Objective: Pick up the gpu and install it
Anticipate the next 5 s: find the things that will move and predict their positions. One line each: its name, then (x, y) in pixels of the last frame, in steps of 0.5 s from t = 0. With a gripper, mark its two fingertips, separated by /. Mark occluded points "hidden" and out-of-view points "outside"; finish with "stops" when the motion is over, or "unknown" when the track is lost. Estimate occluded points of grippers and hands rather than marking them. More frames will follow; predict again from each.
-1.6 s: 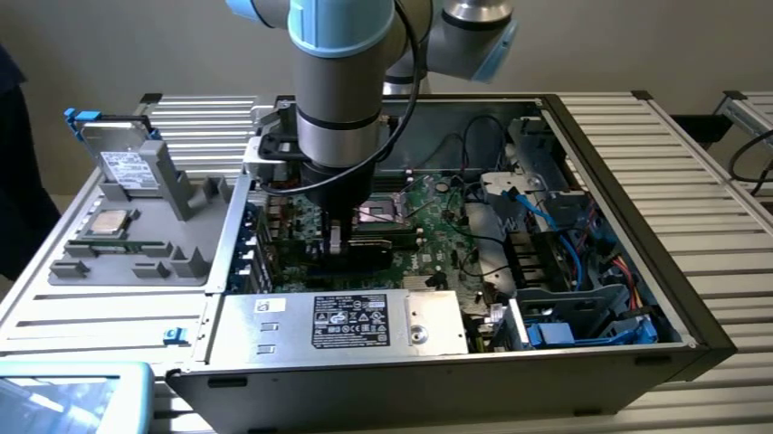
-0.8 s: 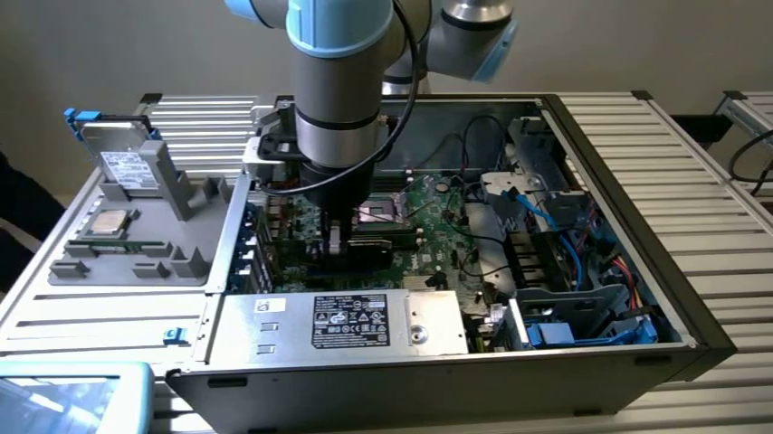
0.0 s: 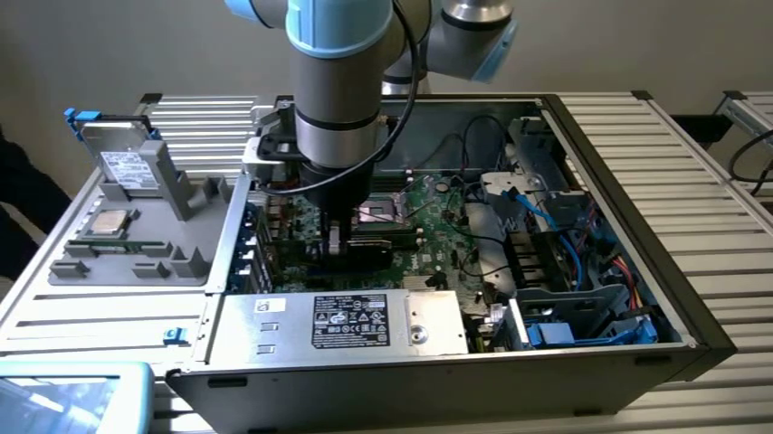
gripper: (336, 256)/(335, 268) (336, 252)/(335, 271) (336, 244)/(334, 265) (334, 233)/(333, 253) (333, 221)/(332, 241) (333, 217)/(331, 237) (333, 217)/(331, 237) (333, 217)/(331, 237) (332, 223)/(332, 231) stops

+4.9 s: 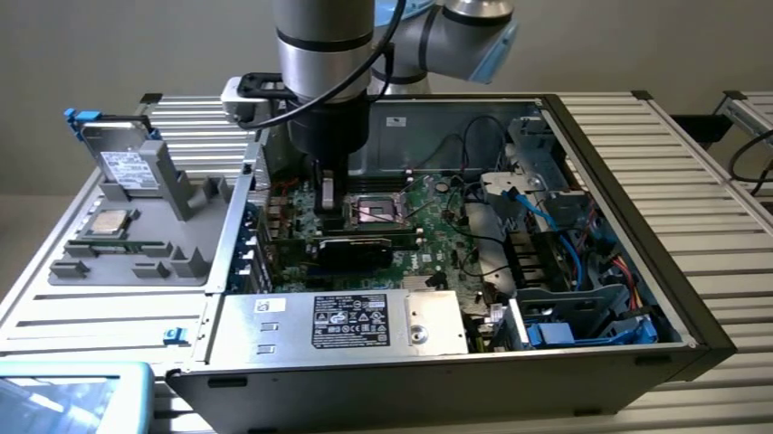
gripper: (334, 225)/(334, 226) (330, 226)/(330, 227) (330, 229)/(330, 230) (330, 233)/(330, 234) (328, 235)/(328, 237) (325, 240)/(325, 241) (324, 240)/(324, 241) (325, 230)/(325, 232) (332, 228)/(332, 229) (344, 228)/(344, 229) (350, 230)/(350, 232)

